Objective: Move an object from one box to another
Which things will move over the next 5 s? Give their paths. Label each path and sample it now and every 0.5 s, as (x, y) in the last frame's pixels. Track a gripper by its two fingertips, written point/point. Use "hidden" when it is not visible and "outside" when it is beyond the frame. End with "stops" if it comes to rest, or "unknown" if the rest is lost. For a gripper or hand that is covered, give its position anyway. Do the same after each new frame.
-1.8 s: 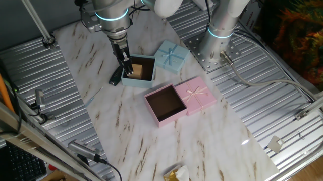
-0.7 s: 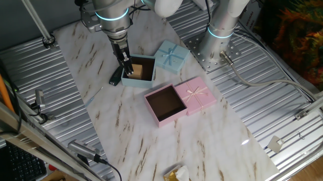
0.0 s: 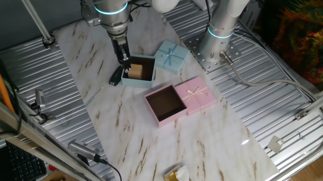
gripper: (127, 71)/(122, 60) (124, 67)/(123, 65) (121, 67)/(121, 67) (122, 67)/(122, 67) (122, 66)/(122, 66) (122, 66)/(122, 66) (126, 66)/(126, 66) (130, 65)/(129, 65) (138, 65)/(129, 63) (146, 63)/(133, 62) (148, 62)/(131, 63)

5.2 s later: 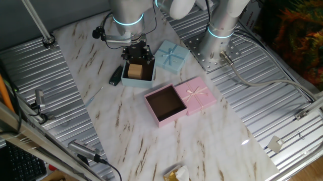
gripper: (147, 63)/(130, 63) (144, 66)/(128, 64) (145, 66)/(129, 64) (144, 67)/(128, 65) (143, 68)/(127, 66) stops

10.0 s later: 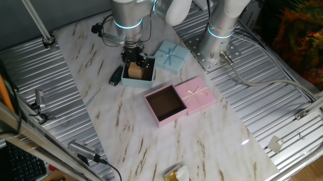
wooden block: (136, 70) (137, 68) (136, 68) (136, 68) (136, 71) (137, 84) (136, 92) (135, 94) stops
gripper: (142, 70)/(131, 67) (143, 68)/(132, 64) (142, 68)/(131, 63) (141, 68)/(131, 61) (141, 71)/(132, 62) (141, 87)/(135, 77) (139, 96)/(134, 84) (139, 99)/(133, 88) stops

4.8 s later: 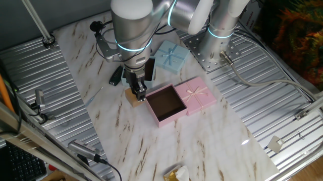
wooden block: (135, 96) (135, 96) (137, 99) (145, 99) (153, 100) (159, 100) (163, 99) (164, 98) (164, 98) (163, 99) (162, 100)
gripper: (139, 99)/(133, 88) (139, 99)/(133, 87) (141, 101)/(135, 90) (153, 98)/(147, 87) (159, 104)/(153, 92) (163, 102)/(158, 91) (167, 101)/(161, 90) (168, 101)/(163, 90) (169, 100)/(163, 90) (167, 102)/(161, 91) (166, 103)/(160, 93)

